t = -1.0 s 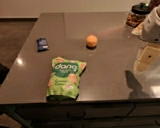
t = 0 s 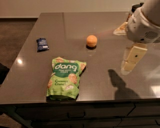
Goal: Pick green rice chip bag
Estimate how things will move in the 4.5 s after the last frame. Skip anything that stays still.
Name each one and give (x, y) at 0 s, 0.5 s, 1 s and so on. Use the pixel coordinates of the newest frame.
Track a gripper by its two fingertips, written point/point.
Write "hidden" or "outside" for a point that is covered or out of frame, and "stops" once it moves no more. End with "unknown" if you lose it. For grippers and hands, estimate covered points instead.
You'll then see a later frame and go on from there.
green rice chip bag: (65, 79) (65, 79) (65, 79) (65, 79) (65, 79) (65, 78) (63, 77) (63, 74) (65, 71) (67, 59)
robot gripper: (114, 33)/(124, 74) (92, 40)/(110, 81) (74, 47)/(98, 87) (59, 55)/(87, 93) (55, 57)/(83, 92) (53, 59)/(80, 89) (55, 64)/(76, 87) (57, 66)/(74, 83) (61, 62)/(72, 74) (66, 49)/(76, 63)

